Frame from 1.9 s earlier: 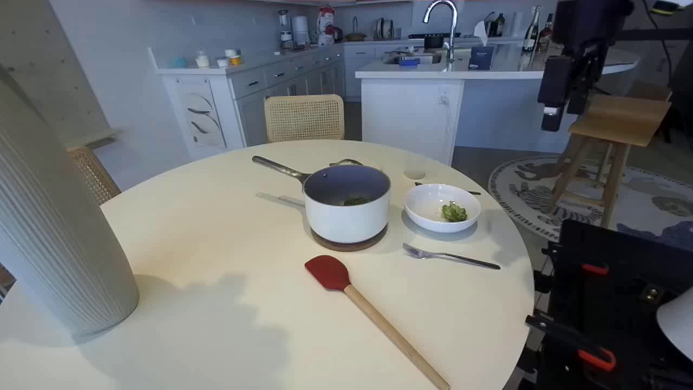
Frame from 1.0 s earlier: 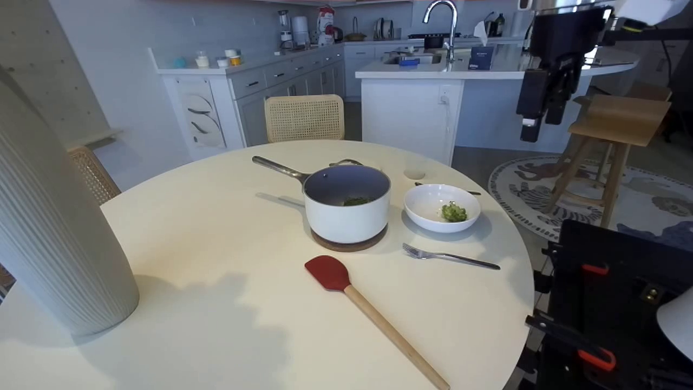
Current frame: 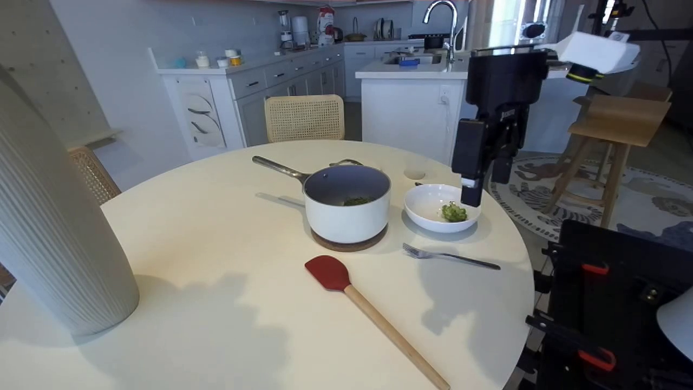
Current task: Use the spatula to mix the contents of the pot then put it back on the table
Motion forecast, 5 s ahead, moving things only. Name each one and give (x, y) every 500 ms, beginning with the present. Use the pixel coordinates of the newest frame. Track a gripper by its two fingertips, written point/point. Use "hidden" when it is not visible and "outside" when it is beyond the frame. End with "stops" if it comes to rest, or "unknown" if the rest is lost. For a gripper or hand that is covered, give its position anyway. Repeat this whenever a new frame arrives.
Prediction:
red spatula with wooden handle: (365, 307) (365, 307) (365, 307) (365, 307) (365, 307) (365, 307) (365, 307) (364, 307) (363, 302) (349, 264) (341, 220)
gripper: (497, 183)/(471, 203) (491, 226)/(458, 258) (476, 278)/(438, 316) (474, 312)/(438, 354) (471, 322)/(433, 364) (454, 327)/(416, 368) (437, 339)/(405, 375) (415, 352)/(404, 363) (411, 350)/(404, 357) (396, 307)/(388, 313) (382, 253)/(374, 259)

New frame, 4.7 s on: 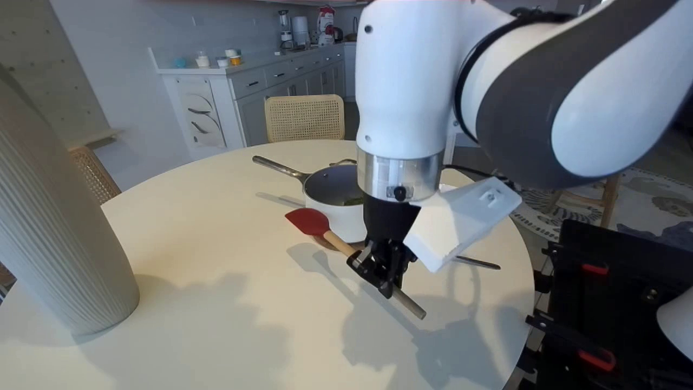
red spatula with wooden handle: (343, 248) (341, 205) (338, 162) (356, 128) (384, 118) (391, 115) (397, 118) (404, 124) (409, 137) (414, 149) (415, 158)
gripper: (392, 288)/(385, 293) (379, 241)/(371, 247) (387, 183)/(379, 188) (410, 123)/(404, 127) (445, 101)/(442, 104) (447, 97)/(445, 100) (456, 104)/(453, 107) (461, 91)/(459, 93) (463, 96)/(461, 98) (459, 116)/(456, 119) (463, 120)/(460, 123)

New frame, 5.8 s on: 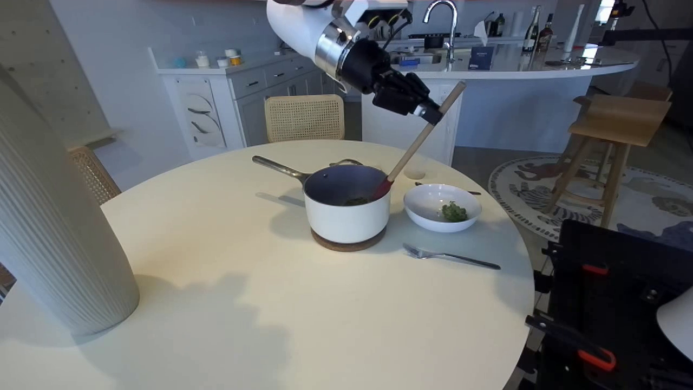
red spatula with wooden handle: (405, 159) (389, 170) (372, 181) (359, 187) (354, 182) (355, 179) (365, 171) (377, 164) (371, 169) (356, 177) (351, 177)
gripper: (442, 120)/(438, 123) (425, 137)/(421, 139) (405, 150)/(401, 153) (388, 156)/(383, 159) (382, 150)/(377, 153) (385, 148)/(380, 150) (395, 139)/(391, 141) (406, 123)/(402, 125) (401, 130)/(397, 132) (380, 149)/(375, 151) (379, 150)/(374, 152)

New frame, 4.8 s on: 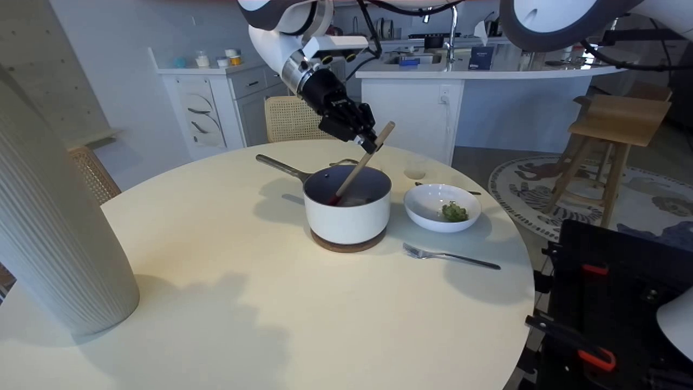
red spatula with wooden handle: (351, 179) (354, 175) (369, 171) (379, 167) (368, 166) (360, 162) (352, 155) (349, 130) (345, 105) (330, 75) (298, 39)
gripper: (378, 150)/(373, 153) (381, 147)/(376, 149) (399, 137)/(394, 139) (409, 126)/(405, 128) (394, 134)/(390, 136) (385, 137)/(380, 139) (381, 126)/(377, 129) (379, 108)/(374, 110) (383, 77)/(378, 79) (378, 34)/(373, 35) outside

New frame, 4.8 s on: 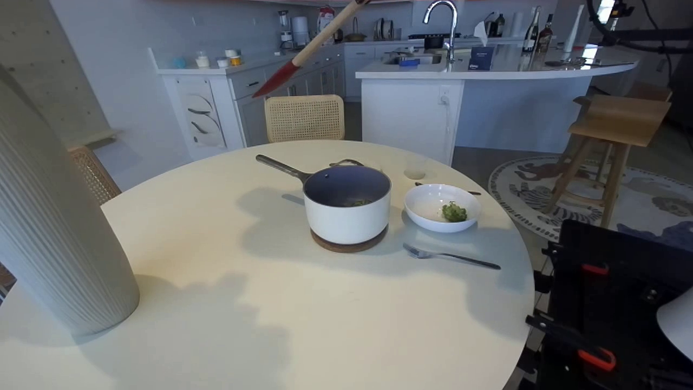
red spatula with wooden handle: (309, 51) (283, 20) (283, 7) (316, 15) (319, 71) (329, 126) (314, 168) (302, 197) (289, 222) (276, 241) (266, 259)
gripper: outside outside outside outside outside (405, 5)/(398, 5) (356, 109)/(346, 117) (338, 161)/(328, 171) (318, 197)/(308, 208) (303, 228)/(293, 239) (288, 257)/(278, 267)

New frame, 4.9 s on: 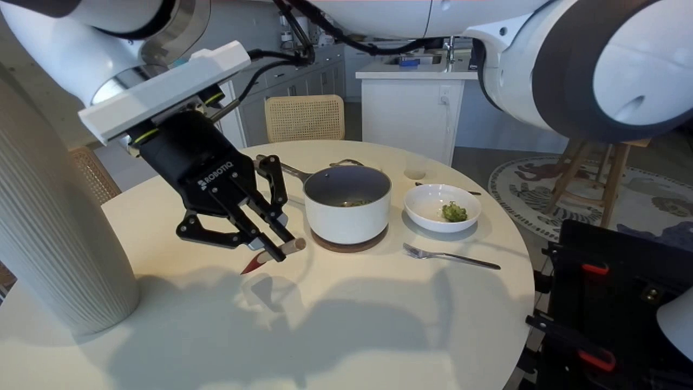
red spatula with wooden handle: (266, 258) (266, 264) (270, 269) (273, 276) (278, 289) (282, 302) (284, 311) stops
gripper: (292, 251)/(282, 260) (286, 266)/(277, 275) (291, 279)/(283, 288) (298, 292)/(290, 301) (312, 313)/(305, 323) (327, 335)/(320, 345) (325, 345)/(316, 359) (323, 333)/(290, 376) (298, 325)/(251, 374) (276, 310)/(224, 357) (271, 280)/(216, 329)

